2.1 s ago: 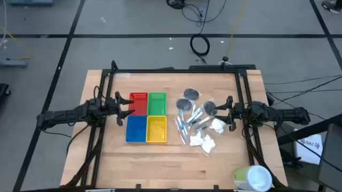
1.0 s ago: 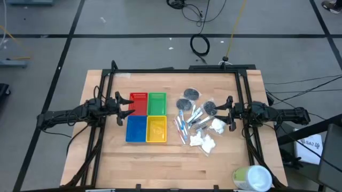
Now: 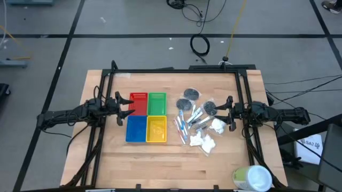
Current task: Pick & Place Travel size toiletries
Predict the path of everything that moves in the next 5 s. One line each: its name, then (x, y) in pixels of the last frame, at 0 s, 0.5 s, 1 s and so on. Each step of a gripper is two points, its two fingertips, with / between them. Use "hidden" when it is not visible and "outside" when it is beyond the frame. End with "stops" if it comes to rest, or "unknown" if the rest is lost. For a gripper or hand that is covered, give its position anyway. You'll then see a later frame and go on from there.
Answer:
robot's right gripper: (214, 117)/(213, 110) (214, 117)/(213, 110) (214, 117)/(213, 110) (214, 117)/(213, 110) (214, 117)/(213, 110) (214, 117)/(213, 110) (221, 110)/(219, 104) (223, 109)/(221, 102) (214, 103)/(215, 96) (214, 118)/(218, 111) (217, 128)/(222, 122)

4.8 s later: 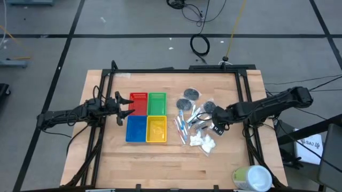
bag of cotton balls: (217, 126) (217, 126) (212, 125) (207, 124) (199, 117) (190, 105) (179, 98) (171, 94) (172, 92) (172, 93) (170, 96)
robot's left gripper: (135, 102)/(136, 110) (135, 102)/(136, 110) (135, 102)/(136, 110) (135, 102)/(136, 110) (135, 102)/(135, 109) (133, 95)/(134, 102) (145, 94)/(148, 100) (156, 92)/(159, 99) (170, 95)/(171, 104) (169, 90)/(172, 98) (170, 91)/(172, 99)
robot's right gripper: (217, 126)/(222, 119) (220, 129)/(223, 124) (221, 128)/(221, 127) (210, 126)/(210, 126) (198, 118)/(198, 117) (192, 104)/(192, 103) (176, 97)/(176, 96) (171, 95)/(171, 94) (171, 95)/(171, 94) (171, 96)/(171, 96) (170, 98)/(170, 97)

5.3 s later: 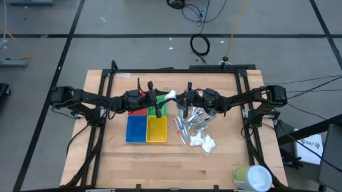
bag of cotton balls: (170, 96) (170, 95) (155, 96) (139, 96) (138, 100) (138, 102) hidden (139, 103) stops
robot's left gripper: (170, 93)/(172, 98) (170, 95)/(170, 95) (148, 87)/(148, 87) (134, 94)/(135, 94) (135, 98)/(137, 99) (133, 97)/(140, 103) (138, 92)/(145, 101) (143, 95)/(148, 107) (137, 95)/(140, 107) stops
robot's right gripper: (170, 98)/(170, 98) (170, 100)/(171, 97) (180, 97)/(184, 88) (185, 93)/(189, 85) (185, 93)/(189, 85) (185, 93)/(189, 85) (185, 93)/(189, 85) (184, 104)/(186, 95) (196, 133)/(196, 124) (197, 142)/(197, 134) (197, 143)/(197, 134)

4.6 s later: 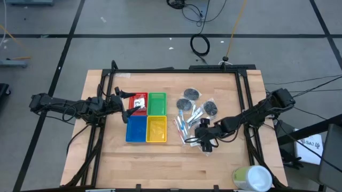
bag of cotton balls: (197, 139) (197, 139) (196, 138) (195, 135) (193, 129) (186, 122) (182, 112) (179, 105) stops
robot's left gripper: (137, 94)/(141, 106) (137, 94)/(141, 106) (137, 94)/(141, 106) (137, 94)/(141, 106) (137, 94)/(141, 106) (137, 94)/(141, 106) (137, 94)/(141, 106) (143, 96)/(145, 108) (154, 99)/(157, 110) (165, 99)/(168, 108) (172, 104)/(176, 112)
robot's right gripper: (197, 142)/(197, 134) (197, 142)/(197, 134) (196, 139)/(196, 136) (196, 137)/(196, 135) (194, 131)/(194, 131) (187, 123)/(187, 123) (186, 110)/(186, 110) (180, 107)/(181, 106) (177, 107)/(177, 107) stops

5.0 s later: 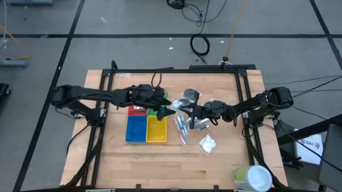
bag of cotton balls: (177, 105) (178, 105) (180, 105) (180, 104) (168, 98) (148, 91) (141, 97) (140, 102) (139, 103) (140, 105) (140, 107)
robot's left gripper: (172, 104)/(176, 112) (173, 105)/(176, 111) (174, 105)/(175, 105) (175, 104)/(175, 104) (167, 97)/(168, 97) (136, 88)/(136, 88) (134, 96)/(134, 96) (136, 106)/(136, 106) (135, 104)/(137, 110) (135, 101)/(138, 113) (135, 97)/(140, 109)
robot's right gripper: (177, 108)/(177, 108) (177, 108)/(177, 108) (177, 108)/(177, 108) (180, 111)/(182, 101) (189, 110)/(192, 98) stops

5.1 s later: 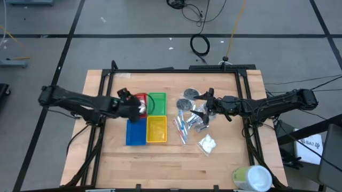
bag of cotton balls: (207, 145) (207, 145) (207, 145) (207, 145) (207, 145) (203, 143) (199, 141) (200, 140) (199, 140) (191, 129) (181, 114)
robot's left gripper: (135, 95)/(140, 107) (138, 90)/(144, 103) (138, 90)/(143, 103) (138, 91)/(143, 103) (138, 90)/(143, 103) (138, 90)/(143, 103) (138, 91)/(143, 103) (138, 91)/(143, 103) (138, 91)/(143, 103) (138, 91)/(143, 102) (141, 92)/(145, 101)
robot's right gripper: (191, 110)/(193, 98) (193, 122)/(194, 109) (201, 142)/(202, 130) (212, 159)/(215, 148) (207, 162)/(210, 152) (193, 156)/(194, 147) (198, 146)/(198, 135) (200, 143)/(201, 135) (200, 141)/(200, 139) (190, 131)/(190, 131) (181, 113)/(181, 113)

